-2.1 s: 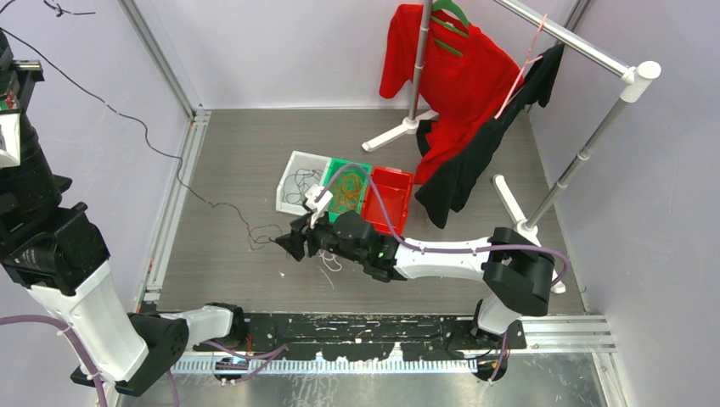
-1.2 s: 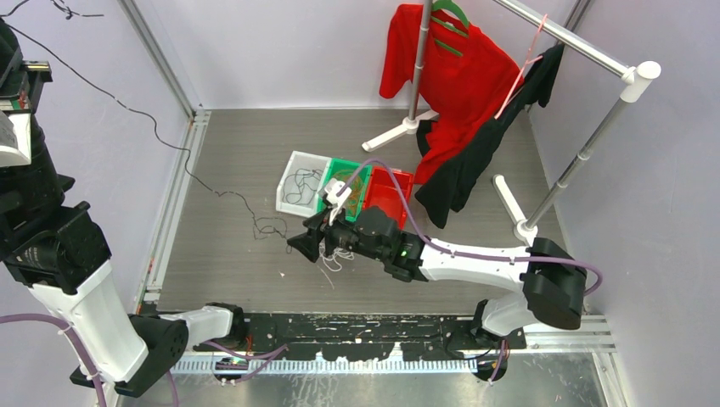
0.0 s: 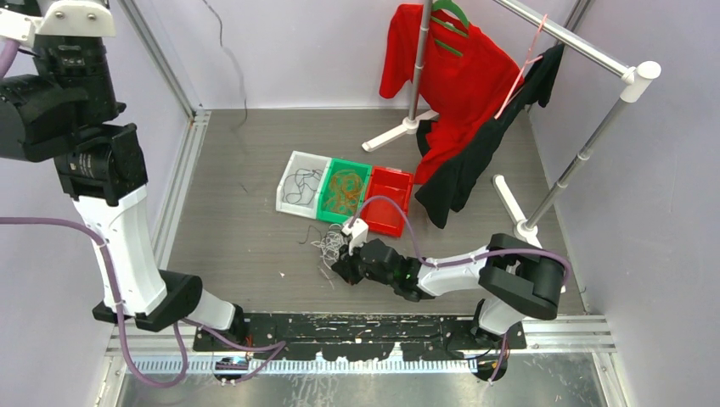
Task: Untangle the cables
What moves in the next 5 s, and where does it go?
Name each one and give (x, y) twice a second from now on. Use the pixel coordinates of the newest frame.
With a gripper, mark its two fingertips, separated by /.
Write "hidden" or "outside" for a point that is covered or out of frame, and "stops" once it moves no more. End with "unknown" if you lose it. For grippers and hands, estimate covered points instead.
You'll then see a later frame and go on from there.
long black cable: (231, 73) (236, 90) (315, 112) (302, 120) (310, 130) (308, 136) (308, 141) (309, 149) (311, 160) (315, 166) (319, 169)
short black cable: (316, 239) (299, 250) stops
robot's left gripper: outside outside (243, 19)/(245, 20) outside/(258, 0) (282, 60)/(282, 60) (286, 83)/(286, 83) (287, 75)/(288, 76) (285, 101)/(286, 101) (289, 132)/(290, 133) (304, 146)/(304, 147) (299, 158)/(300, 158)
robot's right gripper: (332, 267)/(334, 265) (316, 255)/(327, 245) (320, 198)/(333, 191) (319, 197)/(331, 191) (331, 200)/(342, 195) (333, 183)/(353, 177) (319, 152)/(338, 146) (334, 151)/(334, 151) (331, 168)/(333, 167) (327, 181)/(334, 178) (348, 164)/(360, 160)

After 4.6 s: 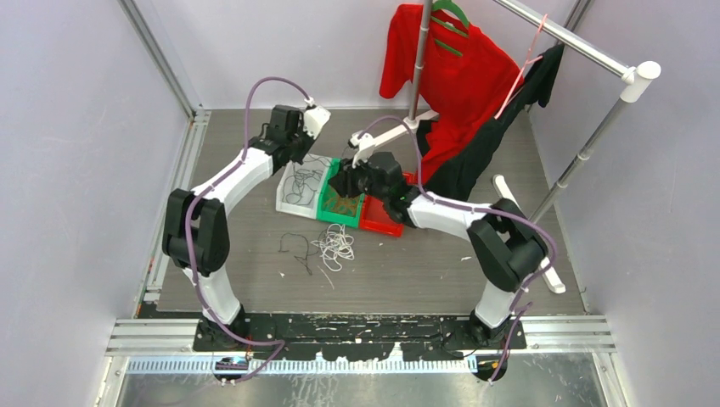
long black cable: (316, 168) (320, 169) (321, 169) (321, 169) (320, 169) (318, 168) (316, 164) (311, 162) (302, 170) (297, 181) (296, 183)
robot's left gripper: (301, 149)/(302, 149) (300, 160)/(301, 160) (299, 166)/(300, 167) (300, 168)/(300, 168) (301, 173)/(301, 174) (302, 175)/(302, 175) (306, 173)/(308, 175) (298, 167)/(306, 173) (285, 170)/(291, 174) (264, 160)/(270, 163) (267, 169)/(275, 173)
robot's right gripper: (329, 181)/(337, 177) (353, 166)/(367, 163) (356, 161)/(373, 159) (355, 161)/(365, 159) (353, 165)/(365, 163) (352, 160)/(354, 160) (349, 148)/(349, 148) (337, 142)/(337, 142) (312, 153)/(312, 153) (309, 170)/(309, 170) (309, 176)/(309, 176)

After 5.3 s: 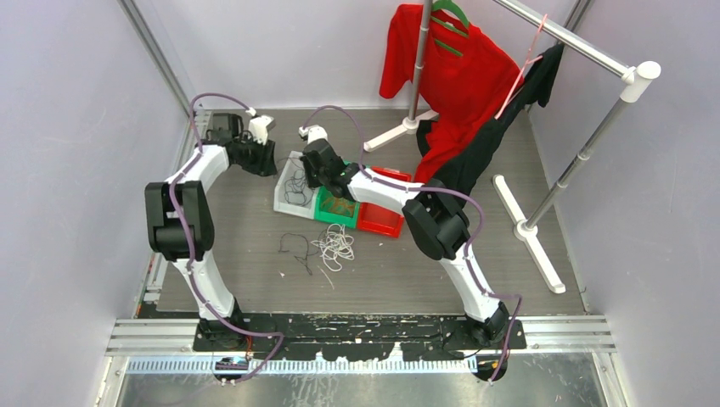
robot's left gripper: (267, 167)/(276, 171) (276, 163)/(276, 164) (288, 150)/(288, 150) (289, 177)/(290, 177) (300, 180)/(301, 180) (309, 187)/(309, 188) (300, 167)/(313, 178) (297, 168)/(313, 184) (287, 241)/(291, 261) (302, 242)/(299, 265) (304, 256)/(301, 262)
robot's right gripper: (309, 175)/(309, 175) (309, 175)/(309, 175) (308, 175)/(308, 175) (318, 169)/(323, 169) (335, 158)/(342, 158) (354, 161)/(356, 161) (356, 161)/(361, 161) (357, 171)/(364, 171) (344, 202)/(351, 200) (358, 209)/(363, 207) (360, 205)/(364, 204)

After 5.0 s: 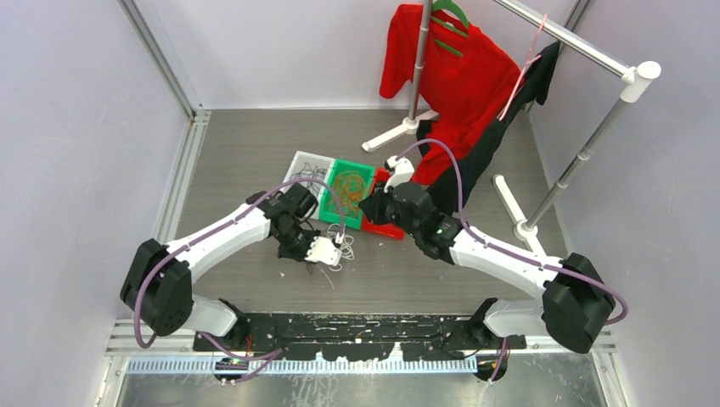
short black cable: (300, 250) (291, 226) (287, 205) (292, 162) (287, 146) (274, 126) (243, 82) (236, 69) (274, 113) (286, 129) (287, 135)
white cable: (334, 245) (334, 245) (333, 247) (326, 247) (319, 245) (322, 257) (324, 271) (326, 271) (325, 245) (326, 239) (328, 237)
robot's left gripper: (303, 257)/(301, 261) (289, 231)/(289, 232) (285, 195)/(285, 196) (286, 147)/(286, 148) (276, 131)/(277, 132) (261, 107)/(262, 108) (206, 34)/(208, 35) (208, 36)/(210, 37) (273, 107)/(274, 107) (282, 119)/(283, 120) (282, 118)/(282, 119)
robot's right gripper: (360, 204)/(363, 203) (335, 206)/(347, 201) (316, 214)/(330, 201) (334, 210)/(349, 193) (306, 216)/(318, 200) (299, 234)/(306, 227) (307, 261)/(314, 255) (308, 259)/(321, 248) (306, 239)/(321, 226) (317, 237)/(332, 227) (319, 254)/(327, 247)

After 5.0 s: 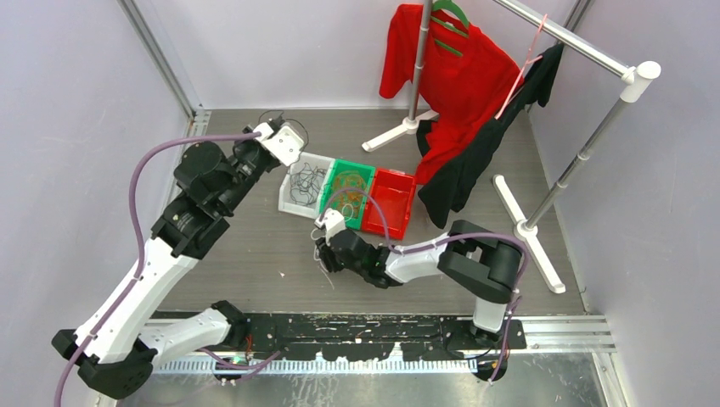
short black cable: (287, 135) (292, 151) (302, 163) (310, 169) (310, 172) (307, 179) (307, 182) stops
white cable: (328, 237) (326, 268) stops
robot's left gripper: (282, 118)/(283, 118) (288, 117)/(288, 118) (302, 127)/(302, 128) (311, 141)/(312, 142) (317, 151)/(317, 152) (308, 159)/(309, 159) (301, 162)/(301, 163) (306, 165)/(306, 166) (307, 165)/(311, 171) (302, 152)/(315, 176) (288, 154)/(297, 179)
robot's right gripper: (320, 256)/(327, 250) (319, 272)/(331, 260) (335, 229)/(350, 220) (350, 213)/(366, 208) (352, 213)/(368, 209) (355, 213)/(370, 209) (357, 212)/(371, 209) (358, 210)/(372, 207) (362, 212)/(375, 210) stops

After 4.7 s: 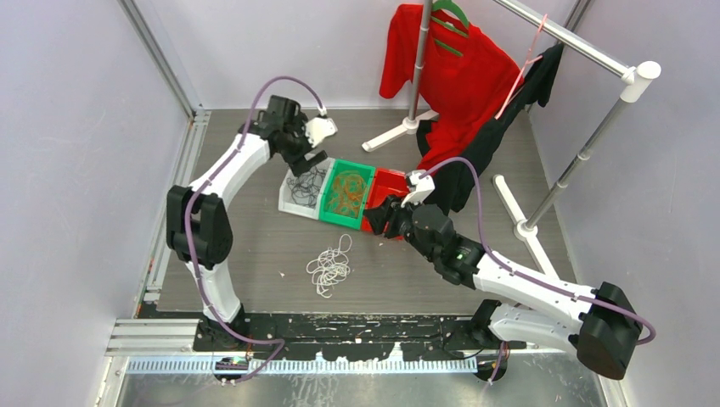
robot's left gripper: (295, 145)/(308, 170) (292, 180)/(296, 194) (302, 178)/(303, 179) (304, 183)/(306, 187) (296, 151)/(309, 178) (281, 179)/(299, 204) (278, 209)/(293, 234) (277, 210)/(293, 236) (286, 217)/(299, 242) (297, 219)/(305, 242) (303, 232)/(304, 235)
robot's right gripper: (365, 210)/(378, 208) (362, 213)/(375, 211) (359, 215)/(371, 213) (358, 214)/(370, 212) (361, 219)/(378, 215) (366, 244)/(383, 240) (348, 253)/(362, 251) (343, 240)/(347, 240) (324, 222)/(324, 222) (311, 230)/(311, 230) (305, 238)/(305, 238)

